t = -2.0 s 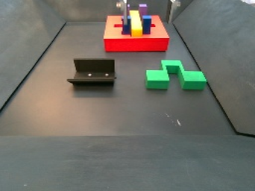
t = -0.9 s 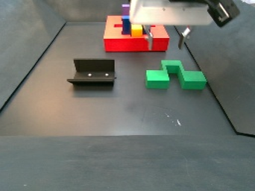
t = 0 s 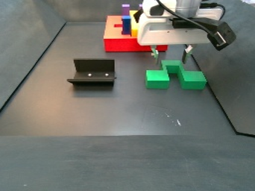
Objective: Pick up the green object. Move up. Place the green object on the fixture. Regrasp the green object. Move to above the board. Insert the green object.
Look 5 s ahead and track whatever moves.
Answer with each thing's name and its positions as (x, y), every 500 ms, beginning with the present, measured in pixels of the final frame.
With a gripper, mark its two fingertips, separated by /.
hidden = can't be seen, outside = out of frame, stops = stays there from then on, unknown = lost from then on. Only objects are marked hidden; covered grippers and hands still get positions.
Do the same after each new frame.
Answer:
green arch-shaped block: (176, 76) (176, 76) (176, 76) (178, 75) (175, 74) (176, 75) (171, 67) (164, 57) (148, 47) (129, 46) (112, 45)
gripper: (155, 62)/(181, 62) (159, 65)/(184, 64) (159, 68)/(184, 67) (165, 66)/(176, 66) (162, 65)/(174, 65) (163, 67)/(174, 67) (165, 55)/(177, 55) (157, 49)/(170, 49) (139, 35)/(152, 36) (123, 34)/(137, 35) (109, 32)/(123, 34)

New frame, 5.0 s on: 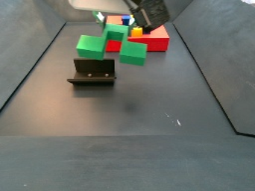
green arch-shaped block: (112, 45) (99, 45) (86, 47) (84, 53) (83, 59) (84, 65) stops
gripper: (109, 32)/(123, 34) (97, 31)/(110, 33) (85, 31)/(98, 34) (76, 36)/(89, 39) (79, 44)/(92, 45) (78, 48)/(91, 49) (71, 47)/(99, 50) (64, 28)/(95, 32) (54, 17)/(85, 20) (55, 17)/(85, 18) (57, 14)/(87, 15)

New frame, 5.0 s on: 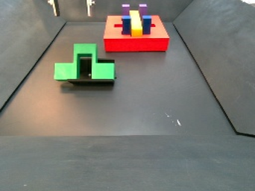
green arch-shaped block: (85, 65) (85, 65) (85, 65) (85, 65) (85, 65) (85, 65) (85, 65) (85, 64) (84, 62) (85, 60) (82, 55)
gripper: (57, 14)/(87, 15) (57, 18)/(87, 20) (64, 31)/(94, 33) (68, 37)/(97, 37) (69, 43)/(98, 43) (69, 46)/(98, 46) (69, 54)/(98, 54) (78, 56)/(91, 56) (77, 54)/(90, 54) (78, 51)/(91, 51) (77, 50)/(90, 49)

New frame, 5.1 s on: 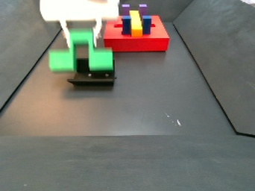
green arch-shaped block: (81, 53) (72, 9) hidden hidden hidden hidden hidden hidden (134, 5) (134, 7) (135, 7)
gripper: (74, 42)/(88, 42) outside outside outside outside outside outside outside outside outside outside

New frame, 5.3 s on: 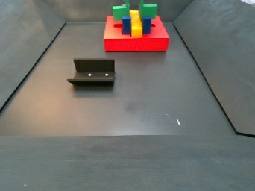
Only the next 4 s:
green arch-shaped block: (135, 8) (134, 8) (136, 9) (136, 11) (135, 12) (135, 13) (135, 15) (135, 16) (134, 19)
gripper: outside outside outside (129, 1)/(139, 1) (128, 5)/(138, 4) (128, 6)/(138, 6) (129, 6)/(138, 5) (129, 8)/(139, 7) (128, 11)/(137, 11)

